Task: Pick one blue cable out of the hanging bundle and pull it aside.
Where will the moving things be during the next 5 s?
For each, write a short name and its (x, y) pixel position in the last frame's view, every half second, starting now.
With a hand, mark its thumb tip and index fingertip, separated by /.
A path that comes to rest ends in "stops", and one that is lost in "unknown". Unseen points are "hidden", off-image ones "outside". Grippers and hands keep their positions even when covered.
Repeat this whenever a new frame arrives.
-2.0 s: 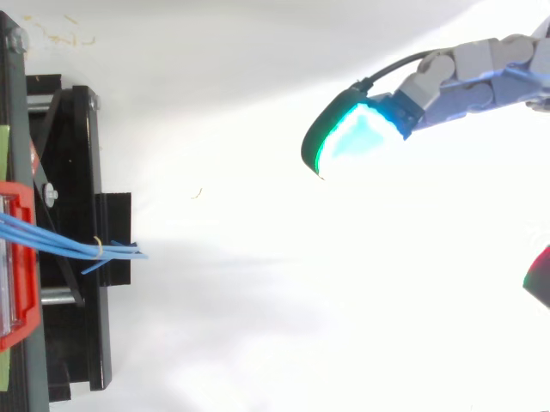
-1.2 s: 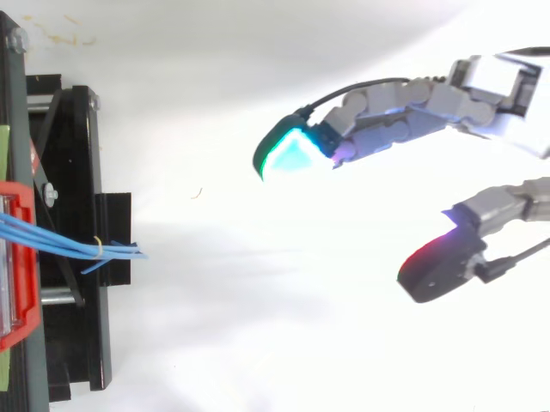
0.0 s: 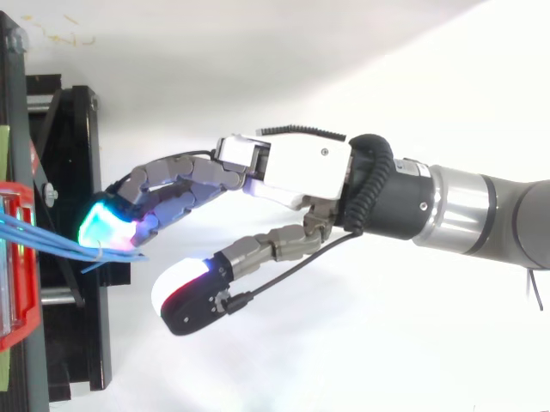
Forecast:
blue cable: (76, 247) (79, 252) (81, 256) (85, 252) (91, 239) (95, 222) (101, 218) (110, 223) (113, 224) (115, 224) (119, 224)
blue cable: (82, 257) (82, 263) (81, 264) (82, 259) (85, 245) (86, 225) (88, 222) (91, 230) (92, 234) stops
blue cable: (74, 251) (76, 257) (76, 258) (78, 254) (82, 241) (83, 223) (86, 220) (89, 227) stops
tan rubber band: (100, 251) (99, 264) (102, 268) (108, 265) (113, 258) hidden hidden (1, 198) (2, 199) stops
robot hand with glowing fingertips: (159, 312)/(88, 246) (152, 313)/(103, 269) (129, 320)/(99, 293) (120, 314)/(95, 296) (116, 289)/(93, 280) (110, 256)/(95, 258) (114, 251)/(103, 254) (124, 267)/(115, 261) (126, 272)/(119, 263) (127, 273)/(120, 263) (137, 286)/(120, 264)

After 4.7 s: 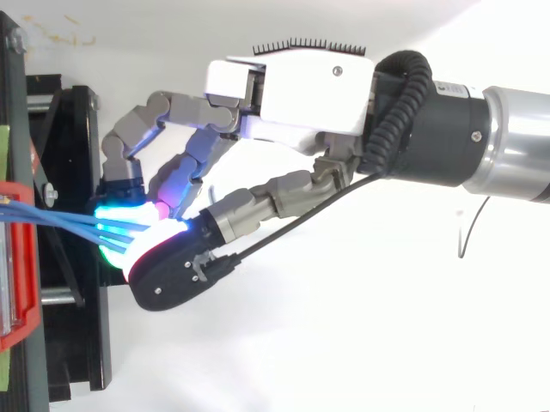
blue cable: (115, 224) (121, 224) (125, 225) (135, 224) (135, 225) (132, 226) (129, 228) (134, 226) (138, 228) (141, 242) (142, 232)
blue cable: (93, 238) (94, 233) (96, 233) (96, 234) (96, 237) (96, 240) (96, 243) (96, 239) (97, 238) (100, 249) (100, 247)
blue cable: (91, 230) (94, 226) (95, 228) (95, 229) (95, 230) (95, 231) (95, 232) (95, 229) (96, 231) (100, 244) (101, 241)
tan rubber band: (4, 201) (6, 198) (13, 202) (20, 204) (19, 203) (15, 202) (12, 201) (14, 202) (19, 205) (30, 213) (26, 209)
robot hand with glowing fingertips: (127, 274)/(120, 263) (144, 294)/(120, 265) (131, 271)/(127, 265) (135, 277)/(140, 262) (137, 279)/(138, 263) (135, 278)/(132, 265) (134, 276)/(125, 268) (138, 283)/(130, 266) (149, 293)/(136, 268) (175, 315)/(141, 282) (170, 302)/(138, 275)

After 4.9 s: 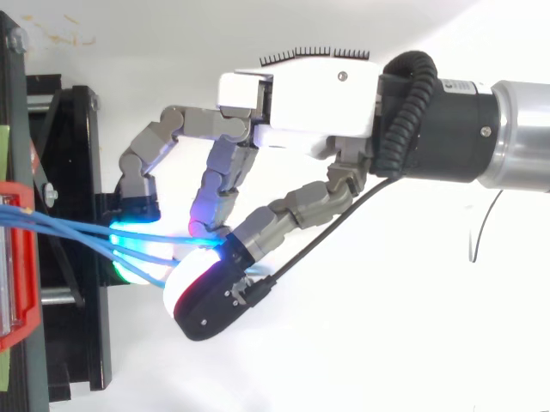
blue cable: (141, 237) (147, 215) (154, 192) (160, 170) (157, 173) (156, 166) (160, 144) (160, 140) (158, 147) (157, 155) (154, 164)
blue cable: (100, 249) (101, 238) (103, 227) (105, 215) (105, 219) (103, 218) (98, 204) (96, 199) (96, 201) (96, 202) (96, 206)
blue cable: (100, 243) (105, 231) (110, 220) (115, 209) (110, 211) (108, 213) (91, 221) (77, 227) stops
tan rubber band: (27, 210) (23, 205) (19, 200) (15, 195) stops
robot hand with glowing fingertips: (171, 310)/(137, 279) (166, 269)/(142, 260) (161, 228)/(146, 241) (156, 187)/(150, 222) (173, 216)/(159, 222) (178, 215)/(165, 212) (179, 175)/(170, 179) (181, 166)/(169, 166) (177, 171)/(167, 171) (173, 174)/(169, 177) (173, 187)/(171, 186)

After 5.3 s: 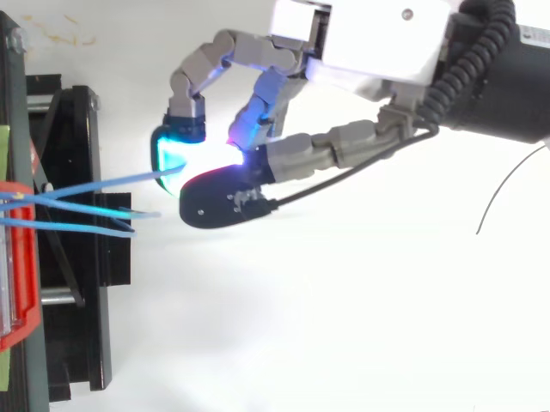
blue cable: (155, 174) (156, 197) (156, 193) (156, 195) (156, 198) (160, 197) (160, 191) (173, 191) (187, 191) (179, 194) (199, 202)
tan rubber band: (18, 196) (35, 201) (35, 200) (36, 200) (37, 202) (37, 202) (36, 200) (36, 200) (36, 200) (36, 201) (38, 204)
robot hand with glowing fingertips: (179, 197)/(177, 194) (199, 221)/(198, 214) (206, 235)/(202, 220) (197, 216)/(203, 219) (200, 223)/(204, 221) (212, 239)/(205, 221) (208, 238)/(205, 221) (213, 244)/(205, 221) (218, 250)/(205, 221) (196, 209)/(206, 220) (212, 235)/(207, 220)

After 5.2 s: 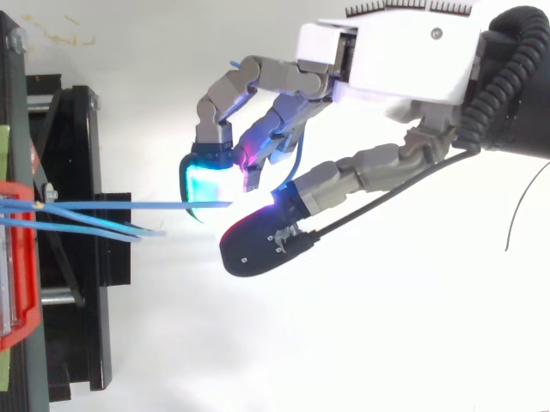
blue cable: (206, 205) (179, 195) (179, 203) (177, 215) (177, 223) (177, 220) (177, 221) (177, 224) (177, 245) (177, 251) (177, 257)
blue cable: (96, 221) (96, 214) (96, 218) (96, 223) (96, 227) (96, 224) (96, 224) (96, 228) (96, 242) (96, 245) (96, 249)
blue cable: (79, 229) (79, 229) (79, 229) (79, 229) (79, 229) (79, 229) (79, 229) (79, 229) (79, 234) (79, 238) (79, 241)
tan rubber band: (39, 206) (37, 202) (38, 203) (38, 206) (39, 210) (39, 208) (39, 207) (40, 210) (49, 221) (49, 223) (48, 226)
robot hand with glowing fingertips: (218, 245)/(207, 220) (211, 241)/(208, 221) (201, 218)/(208, 221) (204, 233)/(207, 228) (210, 247)/(206, 233) (210, 252)/(206, 235) (216, 263)/(207, 236) (214, 257)/(211, 238) (223, 277)/(220, 267) (221, 286)/(217, 277) (220, 295)/(213, 287)

